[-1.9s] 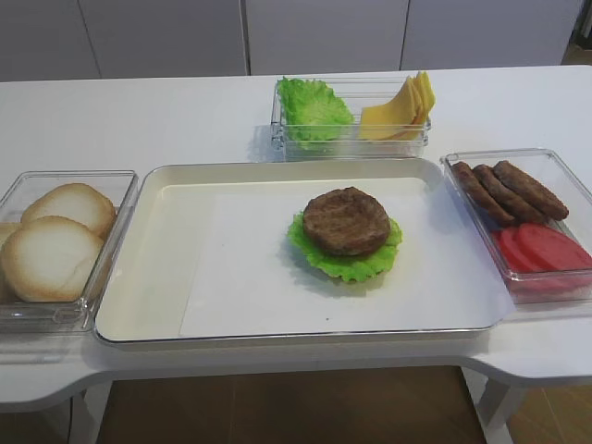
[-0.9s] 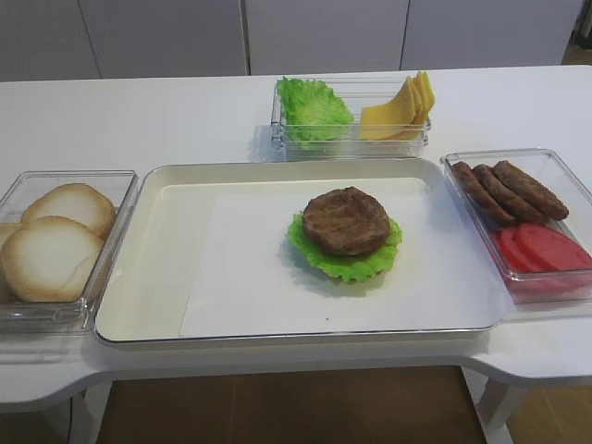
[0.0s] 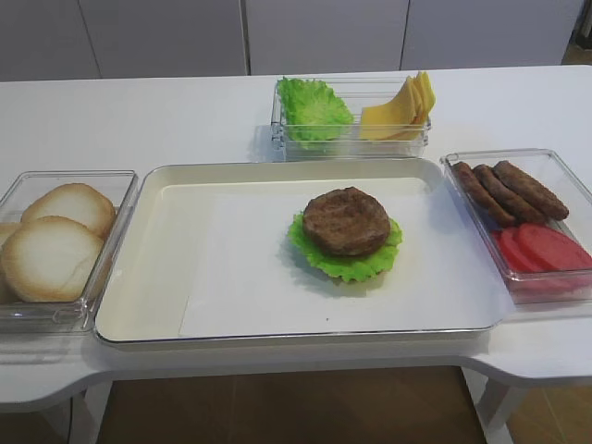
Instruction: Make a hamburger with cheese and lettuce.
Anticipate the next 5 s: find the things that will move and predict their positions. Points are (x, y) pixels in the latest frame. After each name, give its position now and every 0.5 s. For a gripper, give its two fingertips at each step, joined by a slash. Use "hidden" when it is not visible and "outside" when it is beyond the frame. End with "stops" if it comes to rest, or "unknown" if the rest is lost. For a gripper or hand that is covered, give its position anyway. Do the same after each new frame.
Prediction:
robot's right gripper: outside outside outside outside (512, 44)/(545, 54) (459, 60)/(483, 71) (435, 81)/(453, 90) (428, 97)/(444, 106) (426, 95)/(439, 102) (426, 96)/(433, 101) (428, 98)/(429, 99)

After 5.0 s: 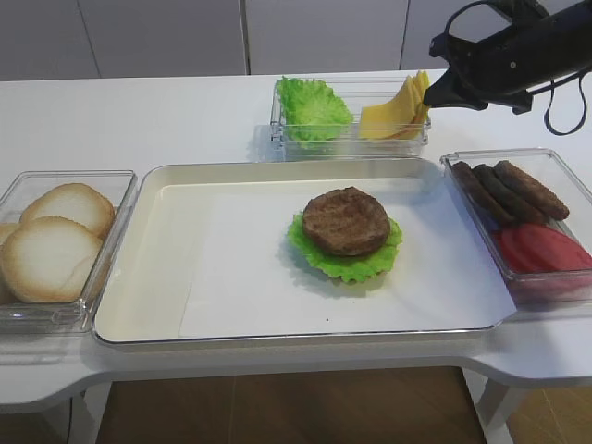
yellow cheese slice: (421, 104) (421, 104) (421, 104) (419, 101) (420, 94) (422, 87) (412, 63) (440, 32) (454, 10) (457, 65) (419, 111)
robot's right gripper: (428, 99)/(429, 99) (428, 98)/(428, 98) (428, 98)/(428, 98) (428, 87)/(428, 87) (426, 84)/(426, 84) (429, 57)/(429, 58) (427, 35)/(427, 35) outside outside (490, 13)/(491, 13) (443, 59)/(443, 59)

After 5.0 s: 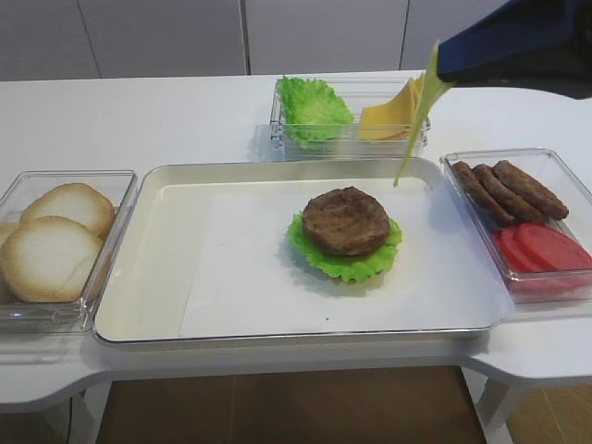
yellow cheese slice: (422, 109) (386, 132) (350, 155) (323, 169) (314, 172) (313, 174) (313, 187) (314, 198) (323, 192) (329, 200) (336, 207)
robot's right gripper: (447, 59)/(448, 59) (394, 82)/(394, 82) (365, 120)/(365, 120) (329, 132)/(329, 132) (327, 143)/(327, 143) (329, 144)/(329, 144) (327, 157)/(327, 157) (328, 170)/(328, 170) (343, 164)/(343, 164) (361, 180)/(361, 181) (372, 190)/(372, 190)

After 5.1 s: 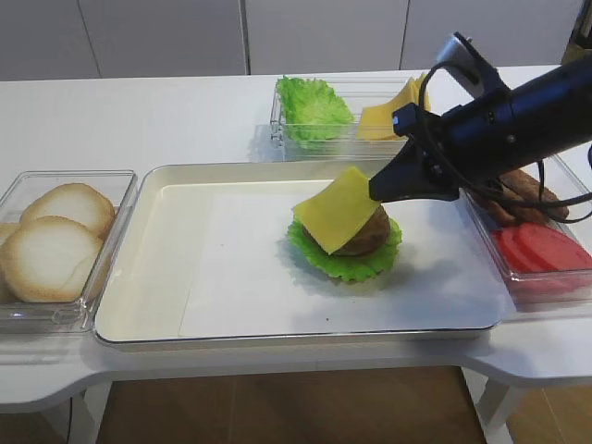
yellow cheese slice: (338, 209) (345, 213) (350, 216) stops
robot's right gripper: (374, 192)/(375, 192) (386, 201)/(387, 201) (377, 195)/(397, 204) (382, 180)/(408, 193) (463, 191)/(497, 194) (549, 195)/(590, 191) outside outside stops

